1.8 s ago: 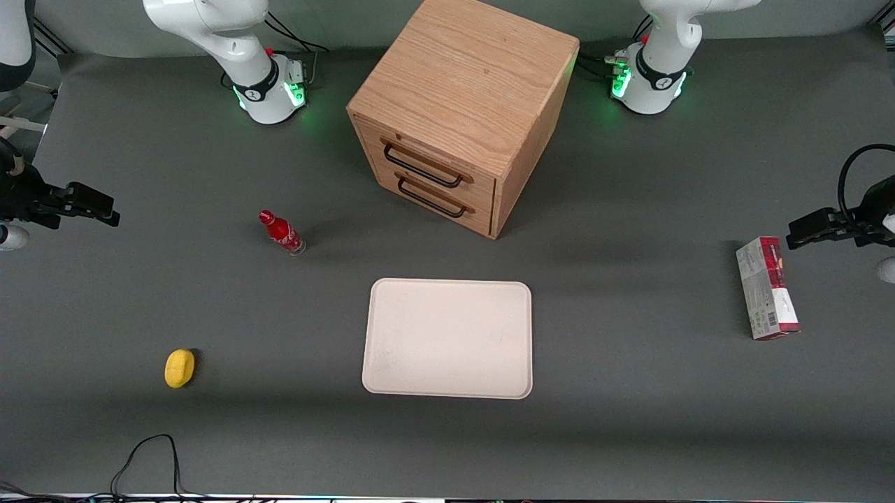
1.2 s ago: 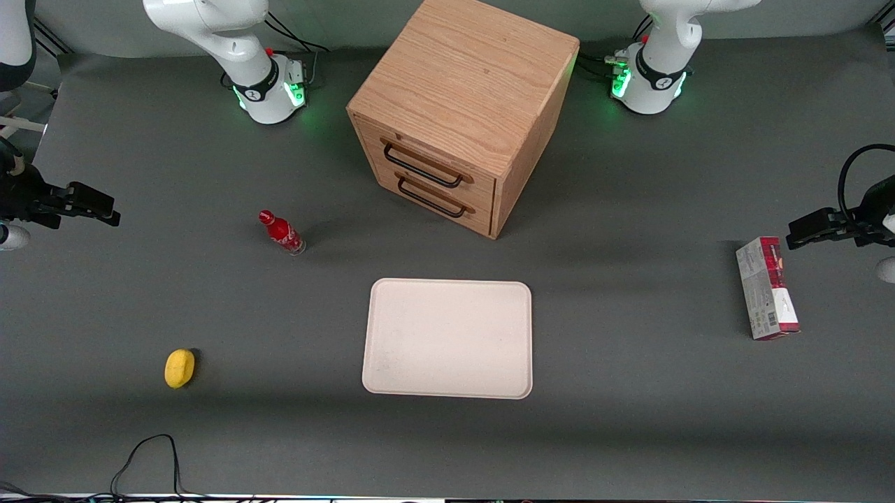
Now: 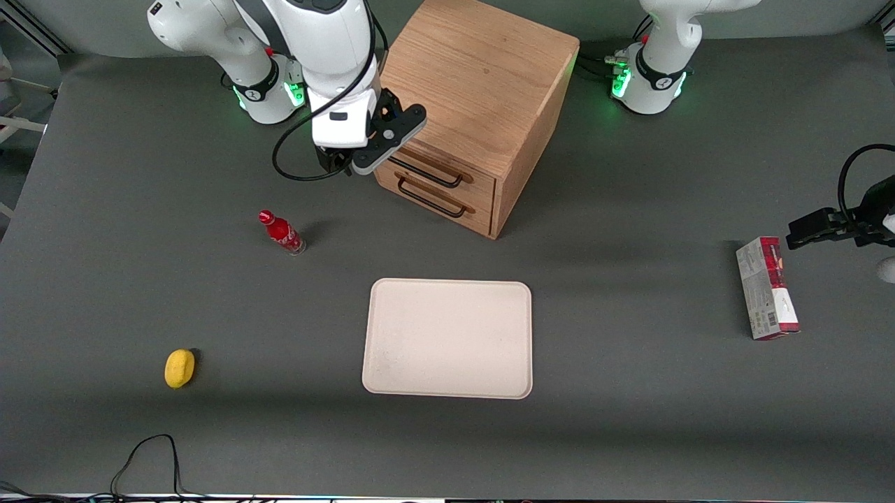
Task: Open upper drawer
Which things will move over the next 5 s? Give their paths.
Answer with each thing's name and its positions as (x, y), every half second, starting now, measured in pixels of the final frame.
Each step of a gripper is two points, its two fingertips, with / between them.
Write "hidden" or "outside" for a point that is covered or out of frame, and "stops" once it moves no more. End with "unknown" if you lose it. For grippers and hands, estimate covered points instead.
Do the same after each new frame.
gripper: (348, 170)/(386, 138) (367, 164)/(398, 126) (381, 164)/(410, 124) (388, 186)/(417, 149) (391, 195)/(418, 160) (394, 198)/(420, 164) (394, 199)/(420, 165) (389, 211)/(417, 178) (390, 211)/(417, 178) (390, 206)/(417, 172) (390, 213)/(416, 180)

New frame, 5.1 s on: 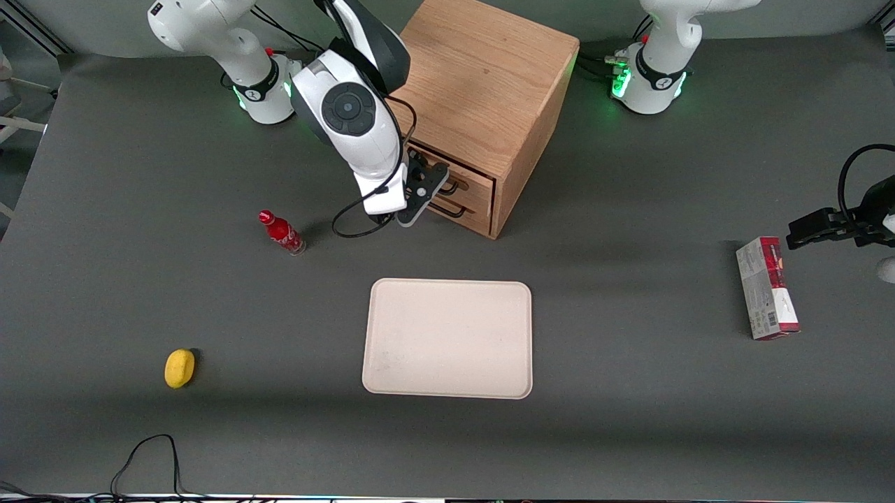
upper wooden drawer with black handle: (450, 122) (439, 139) (428, 157) (418, 174) (410, 188) (403, 199) (396, 211) stops
gripper: (391, 215)/(417, 182) (382, 232)/(408, 198) (371, 256)/(398, 221) (349, 277)/(377, 243) (343, 286)/(371, 250) (330, 301)/(358, 264) (319, 311)/(348, 275) (316, 310)/(346, 274) (244, 285)/(288, 252) (108, 257)/(164, 244) (62, 233)/(113, 231)

